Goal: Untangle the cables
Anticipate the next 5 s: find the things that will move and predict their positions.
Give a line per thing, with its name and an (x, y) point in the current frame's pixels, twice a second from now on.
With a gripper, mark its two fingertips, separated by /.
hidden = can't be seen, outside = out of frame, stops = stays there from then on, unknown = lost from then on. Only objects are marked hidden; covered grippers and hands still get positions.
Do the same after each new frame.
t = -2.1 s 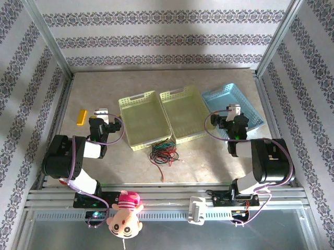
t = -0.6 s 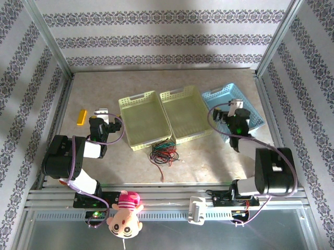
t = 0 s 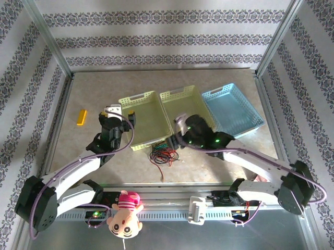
black cable: (163, 149) (163, 149) (164, 149) (167, 145) (172, 138) (185, 119) (204, 91) (200, 97) (185, 107) (179, 106) (179, 107)
robot's left gripper: (108, 111)/(129, 111) (134, 131)/(153, 133) (136, 141)/(155, 145) (142, 146)/(159, 152) (153, 146)/(168, 153) (158, 152)/(161, 153) (156, 154)/(156, 154) (154, 148)/(157, 149) (150, 144)/(166, 150) (136, 138)/(154, 137) (125, 141)/(144, 137)
robot's right gripper: (168, 138)/(180, 130) (167, 149)/(174, 143) (164, 151)/(168, 147) (171, 138)/(171, 138) (177, 134)/(177, 134) (188, 121)/(188, 121) (216, 91)/(216, 91) (211, 88)/(211, 88) (190, 112)/(197, 114) (170, 154)/(176, 149) (162, 161)/(166, 156)

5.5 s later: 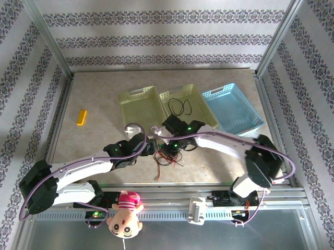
black cable: (168, 151) (174, 142) (182, 127) (185, 114) (190, 110) (192, 111) (191, 113) (192, 114) (194, 114) (190, 127) (183, 132)
black cable: (168, 158) (168, 158) (167, 158) (165, 159) (164, 159) (164, 159) (164, 159) (164, 156) (163, 150) (166, 156) (162, 154)
black cable: (170, 156) (170, 156) (170, 156) (169, 156) (169, 156) (169, 156) (169, 156) (169, 153) (170, 148) (172, 154) (169, 153)
red cable: (168, 158) (168, 158) (168, 158) (168, 158) (168, 158) (168, 158) (168, 157) (169, 154) (170, 149) (173, 154) (172, 152)
green cable: (170, 145) (171, 144) (171, 144) (171, 145) (171, 145) (171, 145) (171, 144) (174, 142) (177, 139) (178, 142) (176, 142)
robot's left gripper: (134, 144)/(152, 143) (154, 145)/(171, 150) (155, 148)/(170, 153) (153, 149)/(169, 155) (153, 149)/(169, 155) (165, 129)/(181, 137) (168, 131)/(178, 135) (174, 134)/(174, 134) (180, 125)/(181, 125) (180, 131)/(180, 131) (176, 130)/(176, 130)
robot's right gripper: (165, 153)/(165, 153) (177, 134)/(177, 134) (192, 108)/(192, 108) (203, 85)/(203, 85) (206, 80)/(206, 80) (214, 86)/(214, 86) (210, 91)/(210, 91) (211, 91)/(211, 91) (211, 93)/(211, 93) (205, 116)/(211, 118) (187, 136)/(195, 137)

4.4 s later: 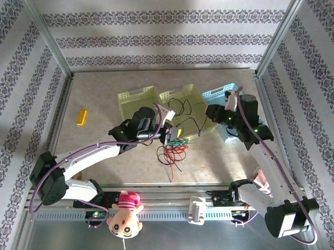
black cable: (192, 126) (184, 131) (182, 133) (183, 130) (184, 129) (184, 130) (185, 131) (182, 135) (179, 137) (184, 132) (188, 128)
black cable: (167, 156) (163, 154) (161, 155) stops
black cable: (173, 154) (169, 153) (167, 153) (166, 155) stops
robot's left gripper: (180, 131)/(180, 131) (175, 130)/(176, 130) (178, 131)/(178, 131) (178, 125)/(179, 125) (175, 116)/(176, 116) (181, 124)/(181, 124) (181, 126)/(181, 126) (181, 127)/(181, 127) (181, 128)/(181, 128) (178, 128)/(180, 129) (178, 126)/(181, 129)
robot's right gripper: (206, 109)/(209, 109) (194, 130)/(202, 132) (177, 141)/(185, 141) (176, 142)/(177, 142) (187, 129)/(194, 129) (195, 117)/(201, 116) (190, 116)/(196, 114) (188, 118)/(193, 118) (180, 127)/(183, 127) (187, 119)/(187, 119) (191, 116)/(191, 116)

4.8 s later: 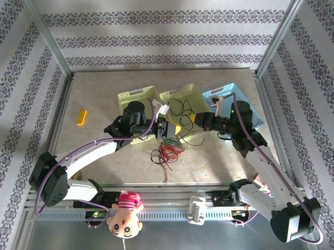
black cable: (187, 128) (189, 128) (191, 126) (192, 123) (192, 122) (192, 121) (192, 120) (189, 117) (187, 115) (185, 112) (183, 109)
robot's left gripper: (179, 127)/(180, 129) (183, 129)/(187, 133) (190, 135)/(190, 135) (188, 141)/(188, 141) (187, 142)/(187, 142) (180, 134)/(180, 134) (179, 123)/(179, 123) (168, 116)/(168, 116) (170, 105)/(170, 105) (180, 98)/(180, 98) (187, 106)/(189, 106)
robot's right gripper: (191, 117)/(191, 117) (191, 115)/(191, 115) (192, 108)/(192, 108) (201, 102)/(201, 102) (208, 101)/(208, 101) (216, 107)/(216, 107) (220, 112)/(220, 112) (226, 117)/(230, 120) (213, 111)/(222, 118) (208, 107)/(217, 114) (206, 110)/(215, 117)

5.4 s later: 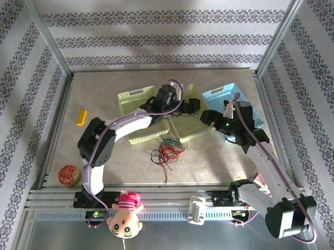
black cable: (160, 157) (160, 157) (160, 157) (161, 157) (165, 148) (176, 125) (187, 111) (188, 114) stops
robot's left gripper: (185, 102)/(200, 103) (152, 125)/(168, 130) (159, 159)/(166, 164) (161, 162)/(164, 164) (168, 151)/(168, 151) (176, 130)/(176, 130) (193, 109)/(193, 109) (177, 113)/(189, 121) (160, 154)/(167, 162) (159, 161)/(163, 165) (161, 164)/(161, 164)
robot's right gripper: (201, 116)/(212, 121) (170, 145)/(180, 142) (179, 134)/(187, 134) (180, 134)/(187, 135) (183, 131)/(190, 131) (187, 124)/(194, 125) (204, 118)/(212, 122) (203, 123)/(211, 126) (201, 124)/(208, 127) stops

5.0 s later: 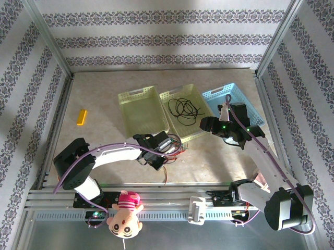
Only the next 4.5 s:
black cable: (162, 157) (169, 146) (174, 116) (181, 98) (183, 87) (182, 84) (183, 83) (185, 84) (185, 105) (185, 110)
robot's left gripper: (161, 164)/(161, 164) (175, 142)/(175, 142) (180, 101)/(180, 101) (189, 81)/(189, 81) (191, 64)/(191, 64) (191, 62)/(191, 62) (186, 49)/(186, 49) (195, 54)/(195, 54) (190, 87)/(190, 87) (177, 96)/(191, 96)
robot's right gripper: (200, 124)/(208, 127) (201, 123)/(209, 126) (207, 120)/(215, 124) (208, 120)/(216, 123) (209, 117)/(217, 120) (202, 118)/(209, 121) (202, 119)/(210, 122) (204, 119)/(212, 122) (205, 121)/(213, 124) (204, 123)/(213, 127)

